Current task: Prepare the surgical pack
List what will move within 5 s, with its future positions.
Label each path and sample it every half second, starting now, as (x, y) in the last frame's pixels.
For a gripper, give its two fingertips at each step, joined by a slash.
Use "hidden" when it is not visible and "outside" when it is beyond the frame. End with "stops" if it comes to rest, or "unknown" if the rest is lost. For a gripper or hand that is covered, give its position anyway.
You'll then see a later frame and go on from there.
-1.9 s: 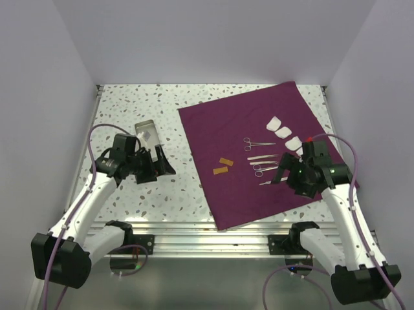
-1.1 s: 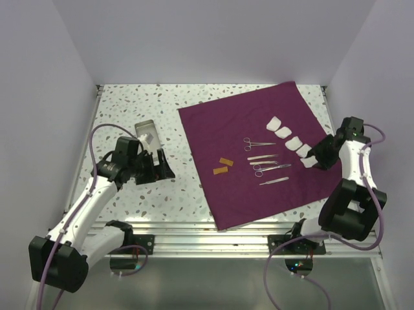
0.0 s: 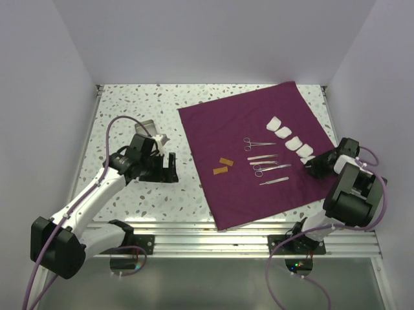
white gauze pad: (309, 161) (309, 161) (313, 159) (315, 157) (310, 154) (305, 151) stops
robot's right gripper: (305, 165)/(308, 171) (307, 163)/(309, 169) (309, 168)/(309, 168) (315, 155)/(315, 155) (307, 146)/(307, 146) (305, 149)/(305, 149) (303, 155)/(303, 155) (305, 152)/(305, 152) (303, 154)/(307, 160) (300, 155)/(303, 162) (301, 153)/(304, 160)

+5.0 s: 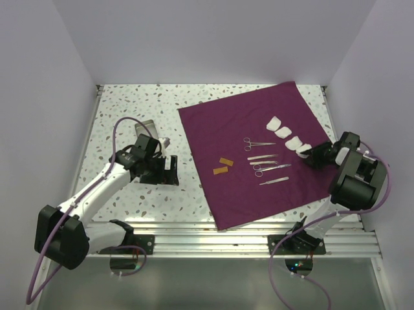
white gauze pad: (303, 149) (305, 149) (301, 142) (296, 135) (293, 133) (292, 139) (292, 141) (292, 141) (292, 141) (292, 140) (281, 135)
white gauze pad: (305, 151) (305, 151) (301, 143) (296, 136) (293, 134) (292, 140) (292, 141) (292, 141) (292, 141) (292, 141) (281, 136)
white gauze pad: (294, 143) (294, 143) (294, 143) (294, 143) (294, 143) (294, 143) (294, 143) (294, 143) (294, 143) (293, 142) (281, 137)
robot's right gripper: (301, 153)/(304, 160) (304, 155)/(304, 158) (310, 144)/(310, 144) (297, 134)/(297, 134) (298, 133)/(298, 133) (294, 143)/(294, 143) (293, 146)/(293, 146) (295, 145)/(297, 151) (292, 146)/(295, 153) (292, 143)/(294, 148) (293, 147)/(293, 147)

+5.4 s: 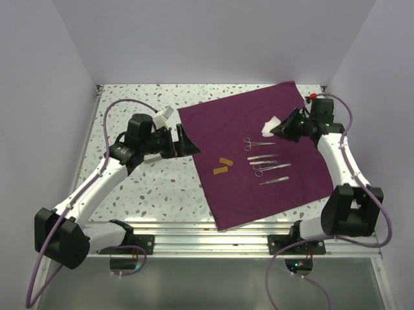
white gauze pad: (268, 130) (226, 142) (205, 148) (198, 147) (168, 135) (151, 135) (150, 138) (147, 136) (145, 136) (143, 137) (140, 138)
white gauze pad: (268, 130) (226, 142) (205, 148) (198, 147) (168, 135) (151, 135) (150, 138) (147, 136) (145, 136) (143, 137) (140, 138)
white gauze pad: (268, 131) (226, 143) (205, 149) (198, 147) (168, 135) (151, 135) (150, 138) (147, 136) (145, 136) (143, 137) (140, 138)
robot's left gripper: (185, 153)/(199, 151) (199, 147)/(203, 141) (201, 146)/(203, 139) (204, 145)/(204, 145) (162, 127)/(162, 127) (152, 135)/(152, 135) (149, 131)/(149, 130) (143, 131)/(151, 121) (144, 136)/(155, 124) (131, 120)/(147, 110) (155, 131)/(171, 125)
robot's right gripper: (272, 132)/(272, 132) (219, 145)/(219, 145) (208, 151)/(208, 151) (204, 151)/(208, 154) (216, 157)/(226, 159) (228, 159)/(238, 162) (228, 157)/(238, 161) (230, 153)/(241, 158) (234, 145)/(245, 151) (238, 147)/(249, 153) (280, 138)/(283, 143)

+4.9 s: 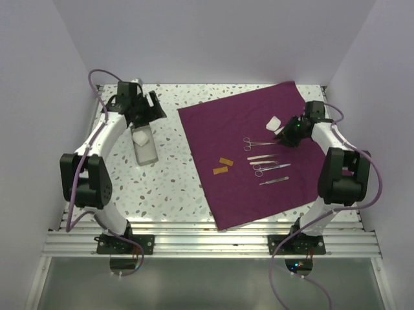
white gauze pad: (283, 132) (283, 132) (283, 132) (283, 130) (280, 122) (274, 116) (273, 122) stops
robot's left gripper: (149, 123)/(166, 116) (165, 148)/(181, 144) (166, 149)/(181, 145) (167, 150)/(182, 146) (169, 151)/(184, 147) stops
robot's right gripper: (274, 138)/(278, 142) (281, 136)/(286, 142) (285, 133)/(288, 137) (286, 133)/(286, 133) (284, 121)/(284, 121) (275, 118)/(275, 118) (276, 123)/(276, 123) (276, 123)/(278, 125) (274, 126)/(278, 130) (273, 124)/(276, 129) (276, 128)/(276, 128)

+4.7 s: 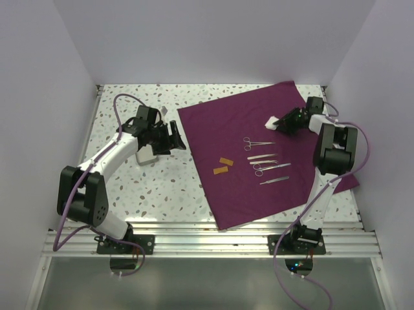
white gauze pad: (272, 123) (269, 124) (227, 116) (200, 141) (197, 143) (175, 133) (158, 137) (143, 140) (142, 140) (141, 141) hidden
white gauze pad: (272, 124) (269, 125) (227, 117) (200, 142) (197, 144) (175, 133) (158, 137) (143, 140) (142, 140) (141, 141) hidden
robot's left gripper: (171, 152)/(185, 148) (172, 152)/(188, 147) (189, 136)/(199, 129) (196, 140)/(198, 132) (198, 138)/(198, 136) (175, 126)/(175, 126) (145, 141)/(145, 141) (145, 134)/(145, 134) (139, 138)/(145, 133) (129, 124)/(141, 116) (155, 148)/(166, 142)
robot's right gripper: (274, 124)/(276, 128) (274, 128)/(274, 128) (233, 114)/(233, 114) (205, 138)/(205, 138) (201, 141)/(201, 141) (206, 159)/(207, 159) (218, 158)/(220, 158) (224, 156)/(225, 157) (223, 158)/(224, 159) (225, 162)/(230, 164) (223, 168)/(229, 169)

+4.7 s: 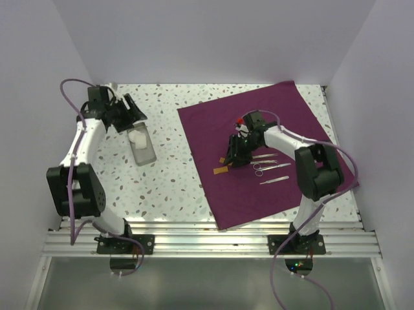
tan adhesive bandage: (221, 170) (220, 170) (215, 167) (208, 165) (203, 166) (188, 156) (155, 144) (144, 153) hidden hidden hidden
robot's left gripper: (134, 126)/(147, 118) (153, 152)/(165, 146) (164, 147)/(177, 143) (188, 148)/(196, 150) (201, 162)/(203, 164) (197, 165)/(197, 165) (146, 147)/(146, 147) (143, 153)/(146, 151) (137, 151)/(144, 145) (159, 158)/(167, 154) (160, 158)/(168, 154)
robot's right gripper: (224, 165)/(231, 167) (222, 167)/(226, 168) (224, 166)/(224, 166) (212, 158)/(212, 158) (206, 160)/(206, 160) (205, 154)/(210, 155) (221, 154)/(231, 156) (221, 160)/(231, 162) (224, 162)/(234, 164) (228, 159)/(235, 161) (227, 164)/(232, 168)

